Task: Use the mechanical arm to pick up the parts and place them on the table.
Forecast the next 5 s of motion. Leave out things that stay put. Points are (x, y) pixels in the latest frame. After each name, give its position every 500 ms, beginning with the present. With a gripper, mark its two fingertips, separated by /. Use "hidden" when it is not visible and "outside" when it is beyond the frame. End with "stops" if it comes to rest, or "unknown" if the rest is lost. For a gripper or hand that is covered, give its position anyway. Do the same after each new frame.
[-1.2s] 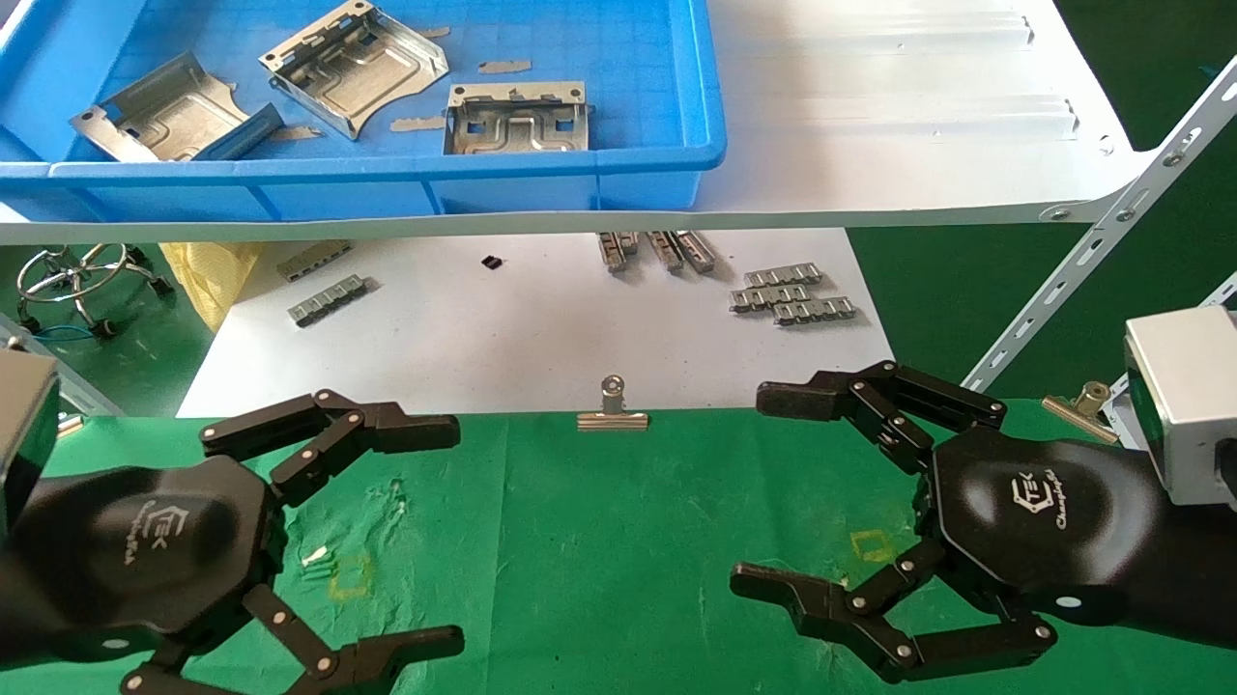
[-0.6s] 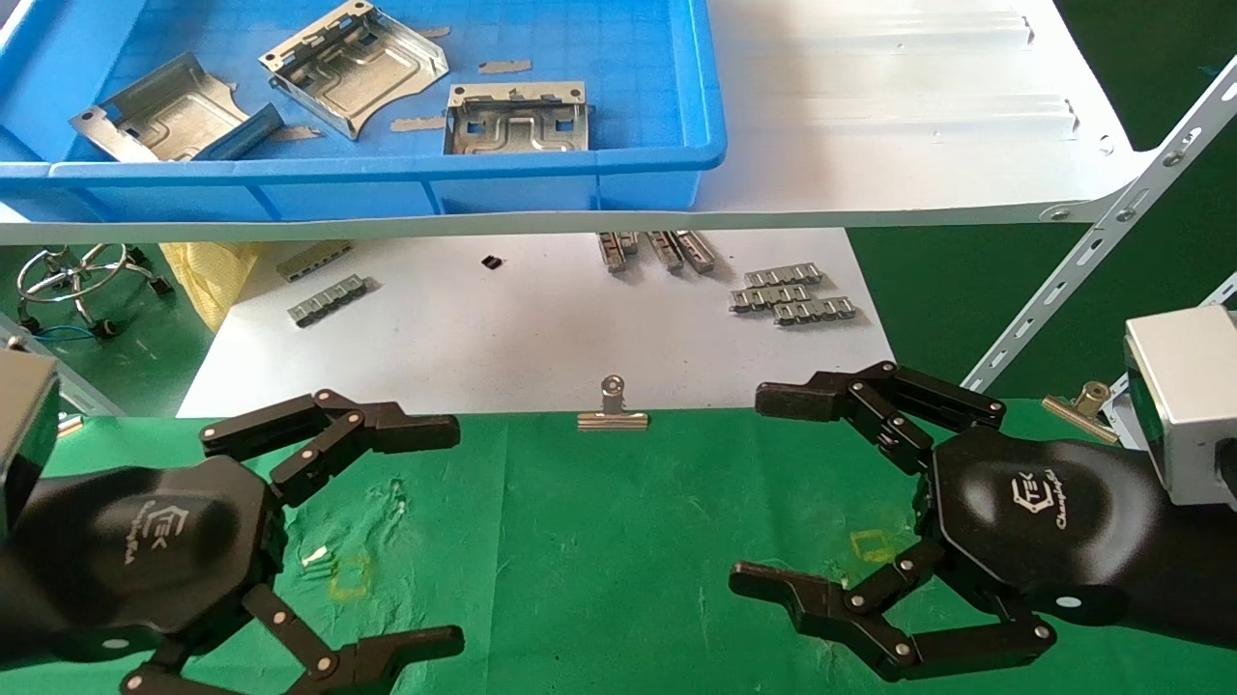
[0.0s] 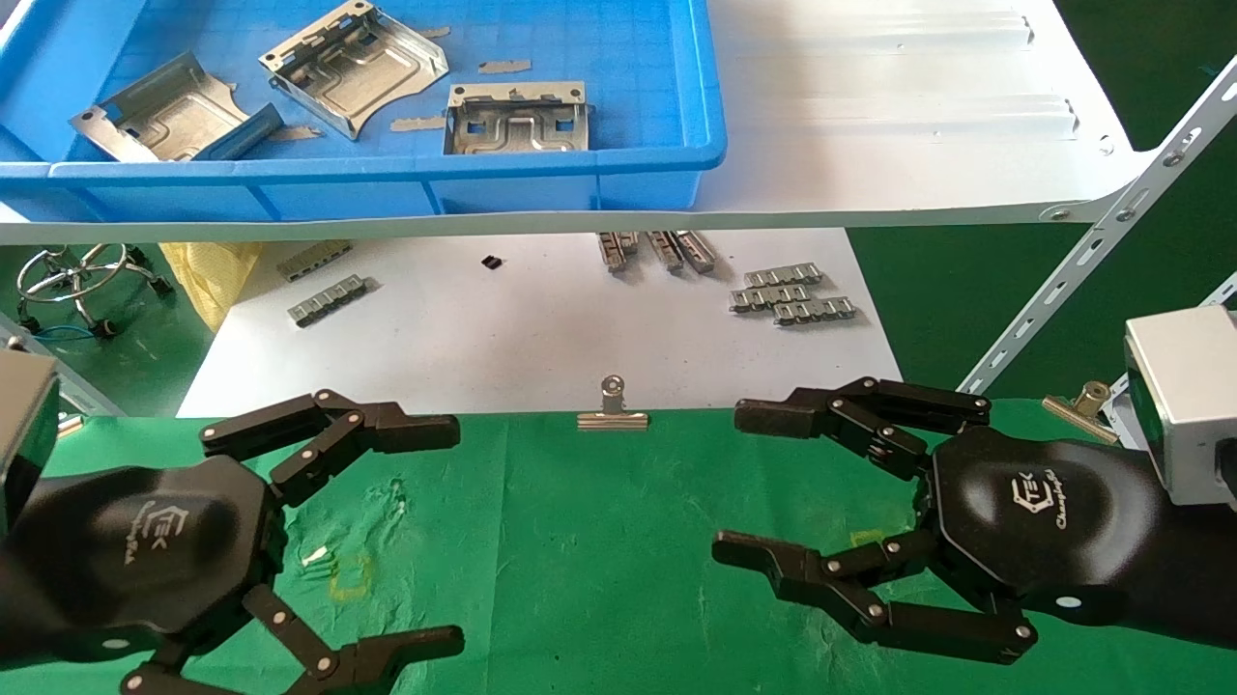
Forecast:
stamped metal bracket: (354, 68) (354, 68) (354, 68) (354, 68) (354, 68) (354, 68) (366, 55) (421, 60) (463, 215) (399, 475) (341, 590)
robot's left gripper: (457, 614)/(452, 441) (457, 614)/(452, 441) (481, 449)/(462, 296) outside (376, 0)/outside (347, 48)/(288, 6) (331, 35)/(303, 15) outside (451, 57)/(446, 37) (403, 406)/(406, 390) (348, 512)/(351, 499)
robot's right gripper: (731, 552)/(742, 408) (716, 508)/(722, 440) (714, 480)/(715, 463) (714, 476)/(715, 467) (714, 476)/(715, 467) (714, 476)/(715, 467) (714, 476)/(715, 467) (714, 490)/(717, 454) (721, 529)/(731, 424) (739, 566)/(750, 400) (745, 576)/(756, 395)

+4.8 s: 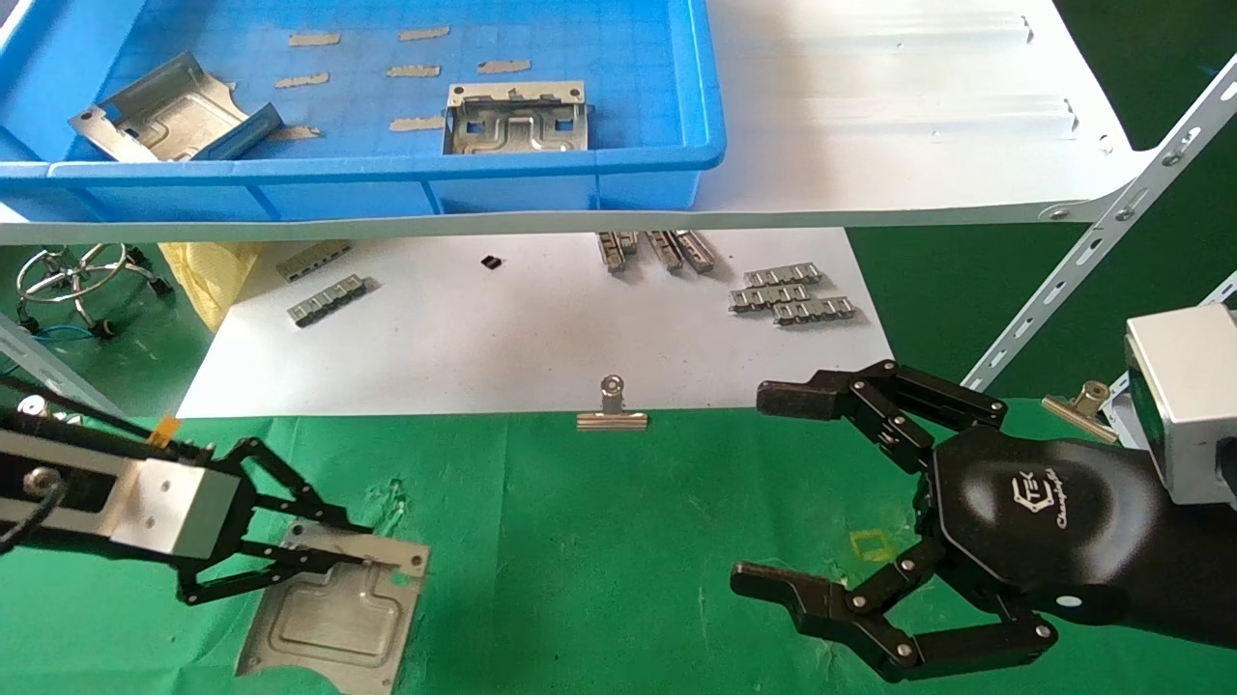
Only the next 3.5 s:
stamped metal bracket: (336, 608) (348, 564) stops
robot's left gripper: (357, 504)/(361, 490) (350, 507)/(354, 492) (380, 528)/(383, 491) (388, 553)/(391, 479) (426, 558)/(425, 459) (459, 553)/(452, 442) (469, 559)/(460, 430) (460, 602)/(455, 437)

